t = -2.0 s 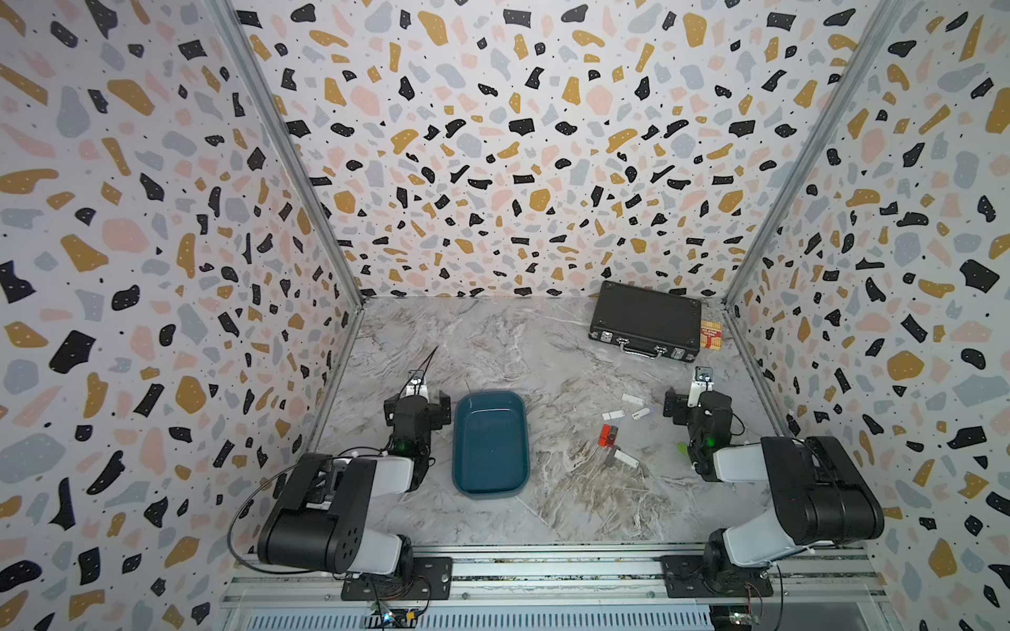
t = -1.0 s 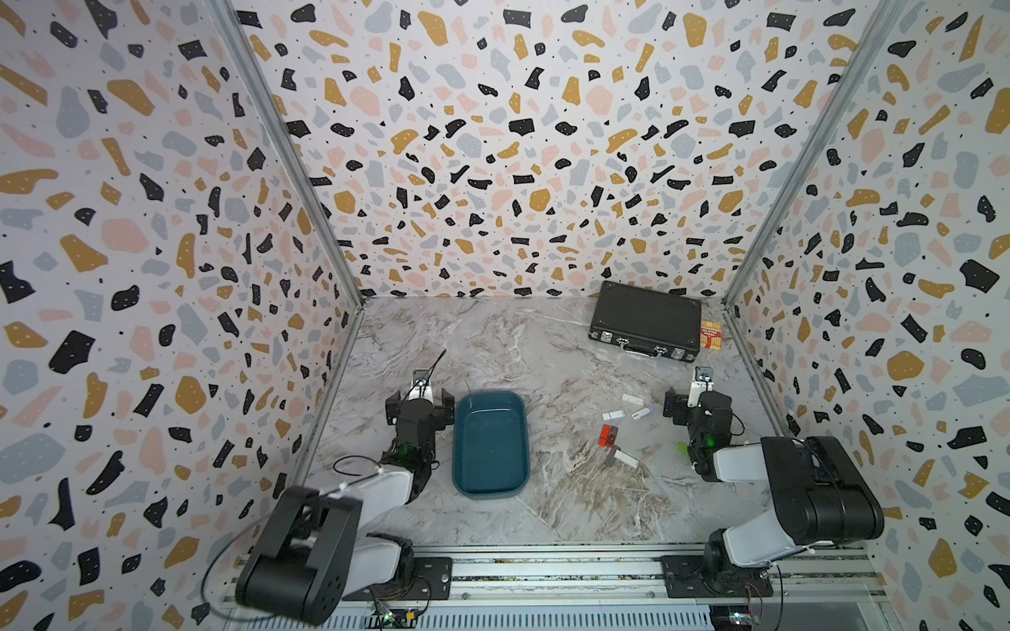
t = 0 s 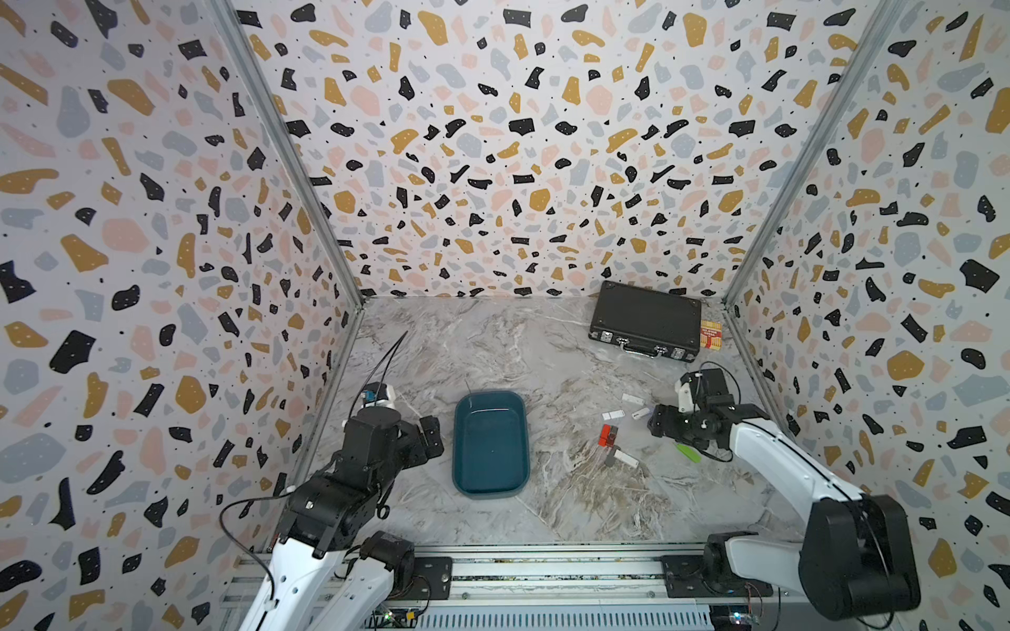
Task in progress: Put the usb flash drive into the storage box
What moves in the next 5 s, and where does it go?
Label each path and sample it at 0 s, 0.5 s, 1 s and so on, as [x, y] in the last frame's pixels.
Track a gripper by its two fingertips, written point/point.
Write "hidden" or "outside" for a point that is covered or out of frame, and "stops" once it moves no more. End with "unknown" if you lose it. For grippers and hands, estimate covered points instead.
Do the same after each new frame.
white usb flash drive: [641, 413] hidden [639, 415] [640, 416] hidden [507, 437] [491, 442] [486, 439] hidden hidden hidden
robot's left gripper: [391, 435]/[437, 421] [399, 436]/[444, 425] [405, 436]/[448, 427] [408, 436]/[451, 428] [402, 437]/[447, 427] [401, 438]/[446, 429] [400, 438]/[445, 430] [448, 435]/[484, 439] [568, 420]/[594, 439] [611, 410]/[629, 431] [607, 409]/[622, 429]
robot's right gripper: [648, 425]/[676, 433] [635, 424]/[660, 429] [629, 412]/[651, 417] [636, 413]/[647, 415] [622, 401]/[629, 402] [502, 429]/[508, 427] [481, 437]/[492, 434] [600, 376]/[619, 376] [658, 424]/[677, 432] stops

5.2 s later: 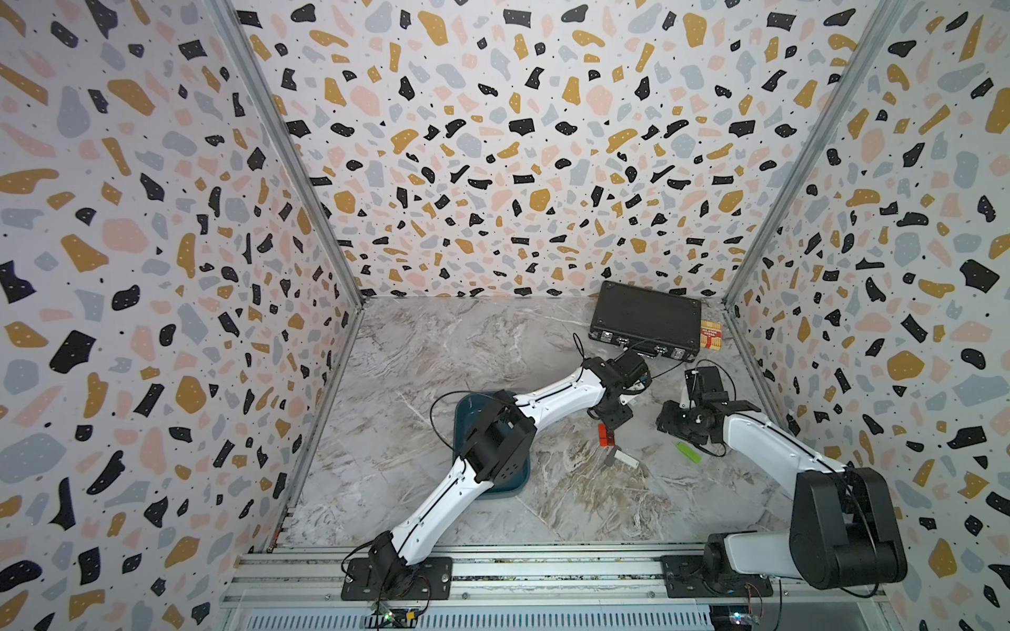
white usb flash drive: hidden hidden [627, 398] [627, 398] [627, 398] [627, 398] [628, 399] hidden hidden [509, 435] [498, 436]
robot's left gripper: [608, 408]/[621, 426] [614, 414]/[618, 419] [598, 400]/[602, 405] [477, 410]/[483, 411] [464, 415]/[484, 416] [454, 402]/[480, 402] [441, 431]/[468, 432] [441, 431]/[467, 432] [430, 426]/[458, 427] [422, 426]/[450, 425] [422, 426]/[450, 425]
robot's right gripper: [657, 421]/[675, 429] [655, 420]/[674, 427] [654, 420]/[671, 427] [643, 418]/[659, 425] [631, 412]/[651, 417] [624, 390]/[646, 391] [616, 399]/[635, 398] [621, 400]/[628, 399] [575, 398]/[580, 398] [494, 436]/[500, 435] [493, 426]/[508, 422]

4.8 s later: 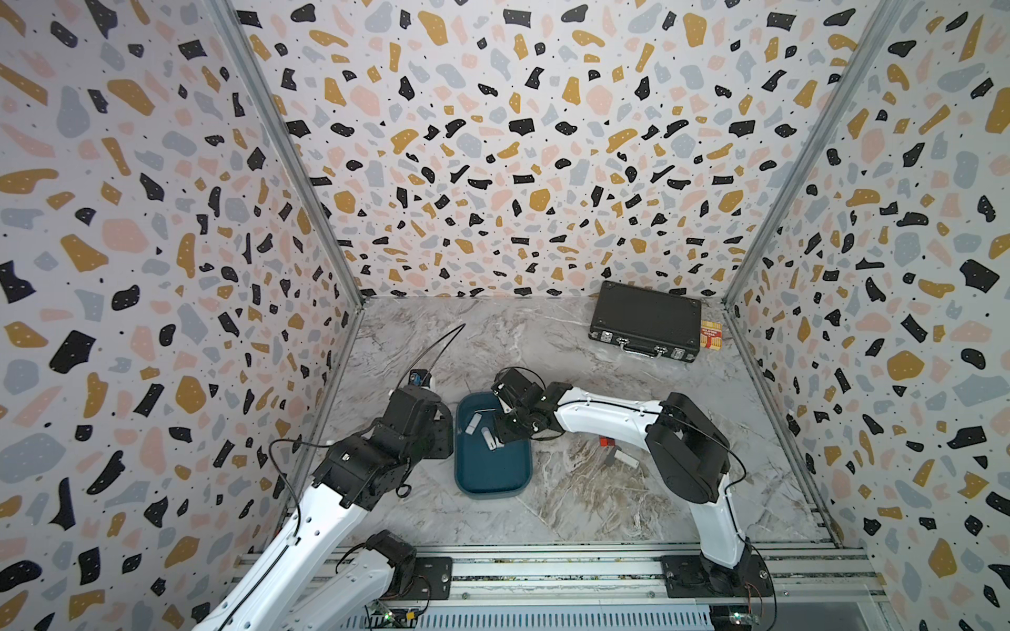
white usb flash drive: [627, 459] [627, 459] [627, 459] hidden hidden hidden hidden hidden [470, 450] [481, 478] [481, 478]
robot's left gripper: [422, 426]/[450, 425] [434, 427]/[461, 428] [549, 456]/[572, 472] [622, 458]/[633, 486] [636, 446]/[640, 470] [632, 454]/[634, 476] [630, 455]/[631, 468] [628, 442]/[629, 450] [493, 398]/[504, 401] [489, 412]/[501, 413] [468, 417]/[487, 419]
robot's right gripper: [494, 433]/[505, 430] [545, 391]/[562, 388] [680, 420]/[699, 428] [680, 421]/[697, 431] [677, 417]/[693, 428] [673, 418]/[688, 428] [671, 418]/[687, 428] [671, 417]/[686, 428] [668, 415]/[682, 426] [667, 417]/[681, 428] [678, 425]/[700, 436]

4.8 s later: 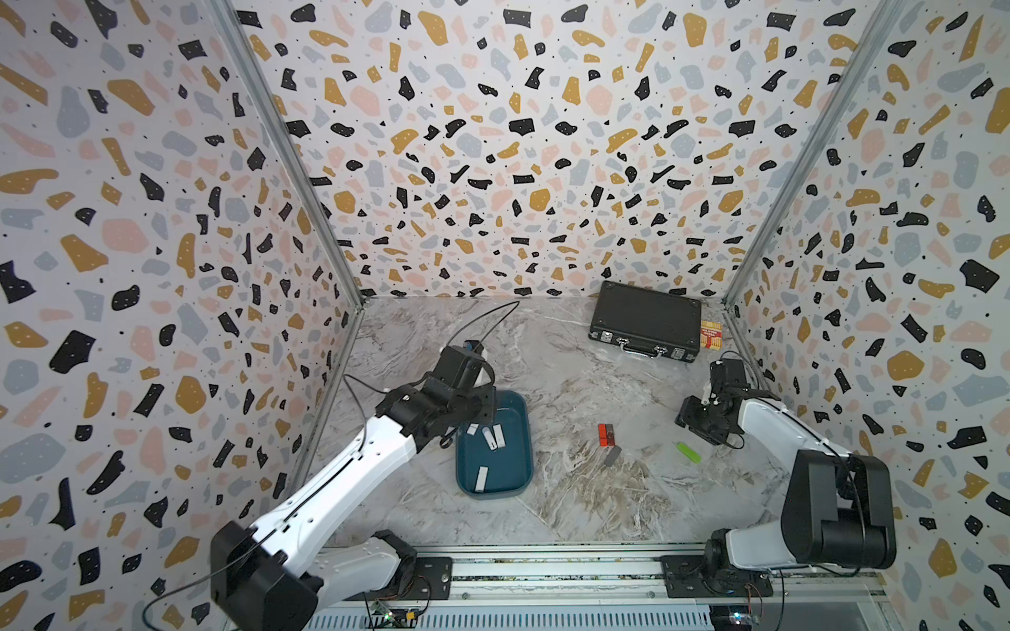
green usb flash drive: [688, 451] [688, 451] [677, 461] [676, 461] [675, 462] [674, 462] hidden hidden hidden [522, 434] hidden
robot's left gripper: [479, 401]/[497, 401] [461, 435]/[481, 437] [459, 433]/[480, 436] [458, 433]/[479, 436] [458, 434]/[479, 437] [457, 434]/[479, 437] [444, 430]/[467, 432] [440, 430]/[464, 432] [448, 432]/[472, 436] [537, 444]/[557, 455] [587, 439]/[606, 449]
robot's right gripper: [676, 420]/[696, 432] [672, 432]/[693, 443] [662, 451]/[684, 461] [662, 463]/[683, 470] [669, 463]/[684, 467] [665, 456]/[671, 458] [550, 420]/[556, 419] [507, 436]/[517, 434] [532, 409]/[549, 405] [653, 422]/[673, 426] [659, 437]/[678, 443]

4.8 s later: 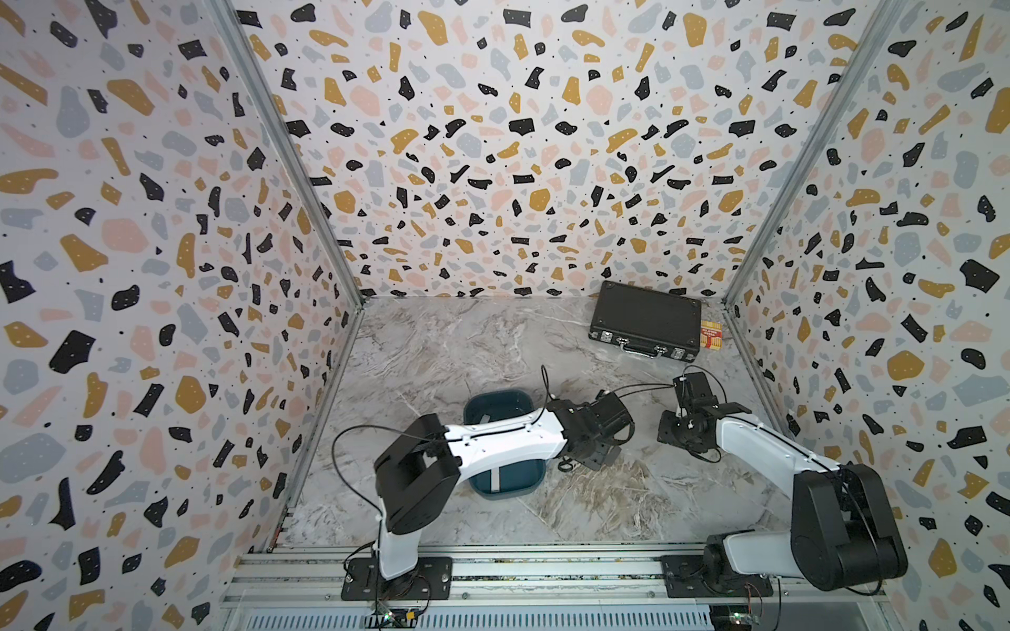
robot's left gripper: [577, 443]/[596, 452] [593, 431]/[610, 439] [593, 428]/[609, 435] [595, 429]/[611, 436] [600, 431]/[619, 440] [596, 432]/[615, 440] [597, 435]/[614, 442] [594, 436]/[610, 443] [596, 434]/[606, 438] [597, 431]/[603, 434] [508, 401]/[515, 402]

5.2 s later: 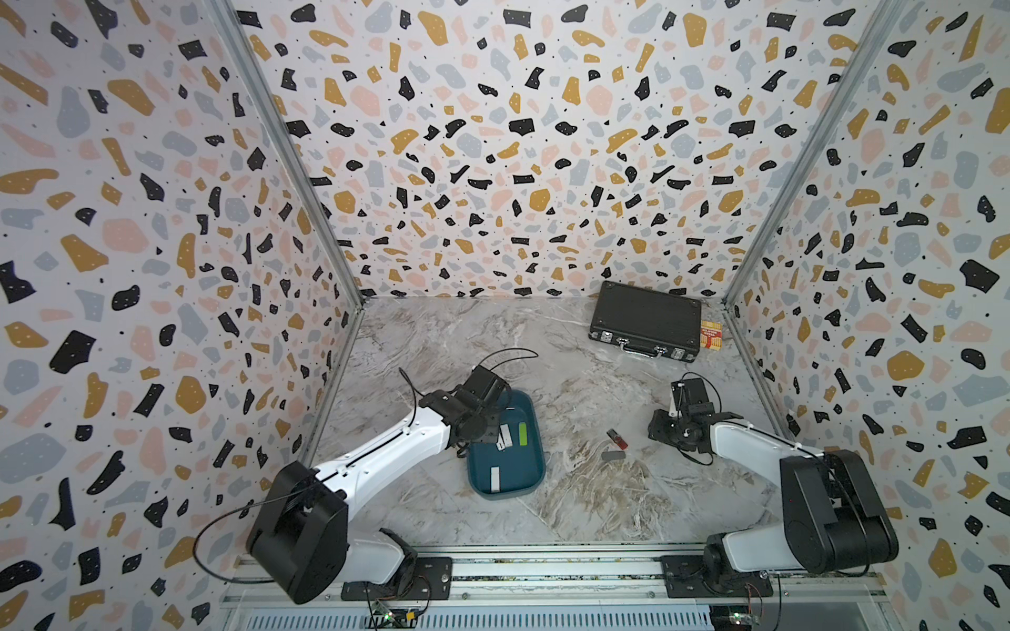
red and grey usb flash drive: [617, 439] [617, 439] [618, 439] [619, 440] [589, 445] [520, 463] [507, 468] [507, 469] [507, 469] hidden hidden
robot's left gripper: [479, 428]/[485, 428] [472, 435]/[491, 435] [463, 426]/[486, 427] [454, 436]/[477, 438] [445, 433]/[469, 434] [437, 430]/[461, 430] [454, 432]/[477, 434] [577, 449]/[593, 468] [607, 455]/[616, 475] [609, 453]/[616, 470] [613, 455]/[618, 466]
robot's right gripper: [648, 428]/[666, 435] [624, 430]/[643, 433] [606, 440]/[627, 437] [612, 438]/[619, 437] [575, 432]/[581, 430] [494, 454]/[503, 450] [541, 420]/[560, 414] [670, 413]/[701, 432] [668, 412]/[695, 433] stops

